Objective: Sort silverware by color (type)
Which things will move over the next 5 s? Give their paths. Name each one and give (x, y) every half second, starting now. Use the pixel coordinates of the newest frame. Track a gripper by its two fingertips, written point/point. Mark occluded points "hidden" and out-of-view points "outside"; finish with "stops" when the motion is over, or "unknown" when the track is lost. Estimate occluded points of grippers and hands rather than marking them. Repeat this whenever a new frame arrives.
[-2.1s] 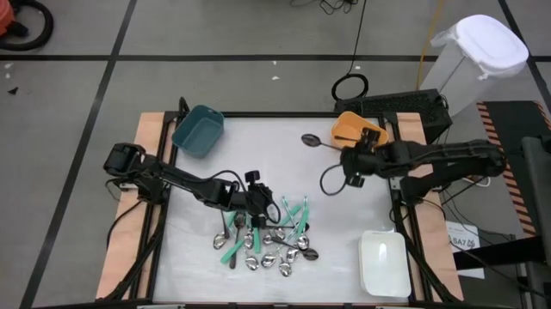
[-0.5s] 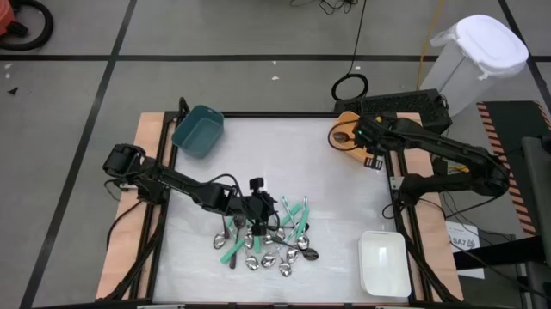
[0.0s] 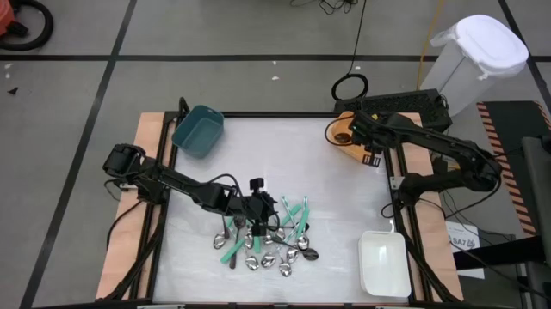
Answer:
robot's left gripper: (278, 203)/(278, 212) (279, 203)/(279, 212) (282, 204)/(283, 213) (274, 217)/(274, 226) (263, 222)/(263, 231) (265, 221)/(266, 230) (270, 224)/(270, 233) (270, 224)/(271, 233) (270, 223)/(271, 231) (270, 221)/(270, 229) (267, 219)/(268, 227)
robot's right gripper: (372, 142)/(374, 137) (371, 141)/(375, 130) (356, 162)/(361, 151) (324, 211)/(324, 198) (312, 237)/(310, 224) (307, 239)/(306, 226) stops

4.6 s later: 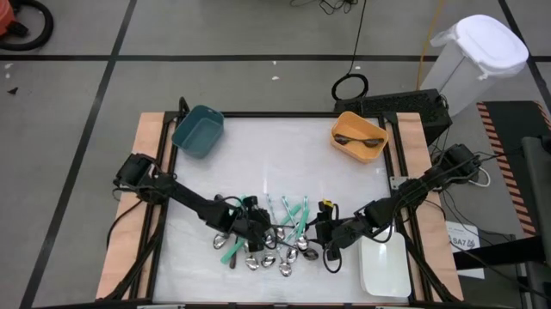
black spoon: (287, 227) (287, 226) (287, 226) (287, 225) (287, 221) (286, 210) (288, 200) (288, 178) (288, 175) (291, 176) (295, 175)
spoon with patterned handle: (304, 221) (304, 221) (304, 221) (304, 221) (302, 218) (304, 209) (300, 217) (311, 220) stops
robot's left gripper: (268, 219)/(269, 228) (267, 218)/(268, 226) (268, 218)/(269, 227) (268, 219)/(269, 225) (270, 220)/(270, 224) (270, 209)/(270, 212) (269, 200)/(269, 204) (271, 183)/(273, 186) (267, 184)/(270, 187) (272, 188)/(275, 191) (277, 184)/(280, 187)
robot's right gripper: (308, 239)/(306, 226) (308, 239)/(306, 226) (308, 239)/(306, 226) (308, 239)/(306, 226) (308, 239)/(306, 226) (308, 239)/(306, 226) (308, 239)/(306, 226) (305, 218)/(308, 205) (298, 203)/(302, 189) (295, 187)/(298, 173) (296, 180)/(297, 170)

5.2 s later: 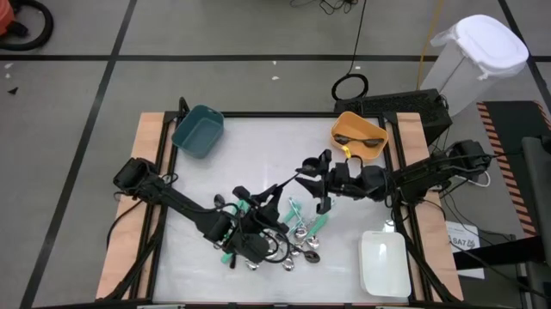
black spoon: (296, 175) (303, 178) (317, 179) (325, 207) (321, 203) (321, 203) (315, 193) (308, 183) (303, 175) stops
robot's left gripper: (278, 184)/(281, 187) (284, 182)/(291, 190) (294, 206)/(300, 222) (304, 202)/(308, 219) (316, 200)/(320, 217) (320, 198)/(321, 205) (318, 193)/(318, 193) (303, 167)/(303, 167) (300, 167)/(301, 167) (303, 172)/(304, 172) (304, 171)/(304, 172)
robot's right gripper: (296, 176)/(297, 169) (296, 172)/(296, 172) (305, 179)/(305, 179) (318, 210)/(318, 210) (315, 203)/(315, 203) (314, 203)/(314, 203) (314, 195)/(314, 190) (318, 179)/(324, 167) (309, 182)/(315, 171) (308, 182)/(311, 174) (310, 177)/(310, 176)

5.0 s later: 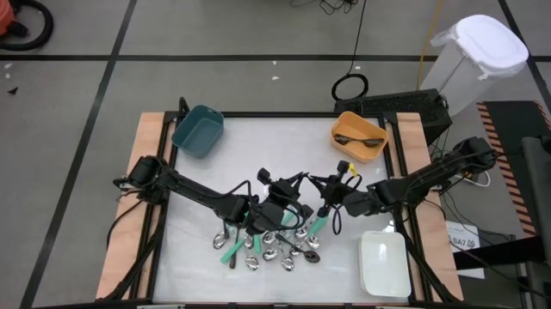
black spoon: (305, 177) (314, 175) (324, 152) (339, 124) (349, 126) (352, 133) (355, 140) stops
robot's left gripper: (304, 171)/(304, 172) (294, 176)/(302, 185) (258, 174)/(267, 184) (290, 205)/(293, 219) (295, 218)/(294, 232) (295, 222)/(293, 235) (295, 222)/(293, 235) (295, 222)/(293, 235) (292, 221)/(291, 234) (285, 225)/(286, 238) (274, 232)/(275, 245)
robot's right gripper: (310, 177)/(310, 176) (311, 176)/(311, 176) (325, 152)/(325, 152) (346, 132)/(346, 132) (363, 136)/(363, 136) (365, 139)/(365, 139) (364, 143)/(365, 142) (367, 137)/(370, 131) (349, 155)/(353, 148) (331, 200)/(331, 192) (322, 227)/(321, 218)

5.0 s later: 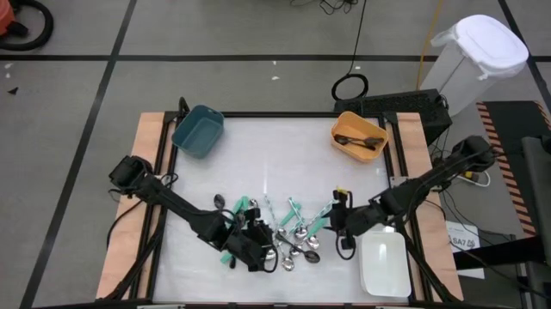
black spoon: (300, 249) (300, 249) (300, 249) (300, 249) (301, 248) (301, 248) (302, 249) (302, 250) (308, 258) (318, 268) (307, 247)
robot's left gripper: (274, 232)/(275, 245) (280, 236)/(280, 249) (292, 239)/(290, 252) (293, 240)/(290, 251) (293, 240)/(290, 249) (293, 239)/(291, 245) (294, 240)/(293, 242) (295, 241)/(295, 242) (295, 249)/(295, 249) (310, 260)/(310, 261) (304, 249)/(304, 249)
robot's right gripper: (322, 227)/(321, 218) (320, 238)/(319, 228) (319, 239)/(317, 230) (319, 239)/(317, 230) (319, 239)/(317, 230) (319, 239)/(317, 230) (319, 239)/(317, 230) (323, 234)/(322, 225) (324, 233)/(322, 224) (313, 244)/(311, 234) (315, 242)/(313, 233)

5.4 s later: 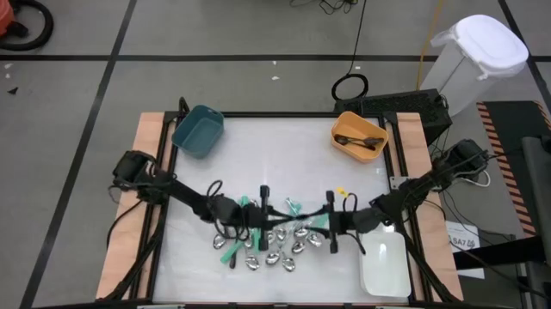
black spoon: (290, 218) (292, 201) (294, 194) (294, 197) (295, 197) (297, 196) (300, 191) (305, 185) (310, 179) (310, 175) (311, 173)
robot's left gripper: (295, 219)/(295, 219) (299, 199)/(299, 199) (300, 195)/(300, 195) (301, 200)/(301, 201) (301, 199)/(301, 200) (303, 199)/(303, 200) (306, 195)/(306, 197) (302, 176)/(305, 187) (312, 166)/(316, 176) (313, 162)/(318, 171) (315, 162)/(318, 167)
robot's right gripper: (303, 226)/(303, 216) (295, 206)/(295, 196) (293, 202)/(293, 193) (293, 205)/(293, 196) (293, 204)/(293, 196) (293, 200)/(293, 197) (295, 193)/(295, 192) (313, 168)/(313, 168) (309, 168)/(309, 168) (313, 164)/(313, 164) (313, 164)/(314, 163)

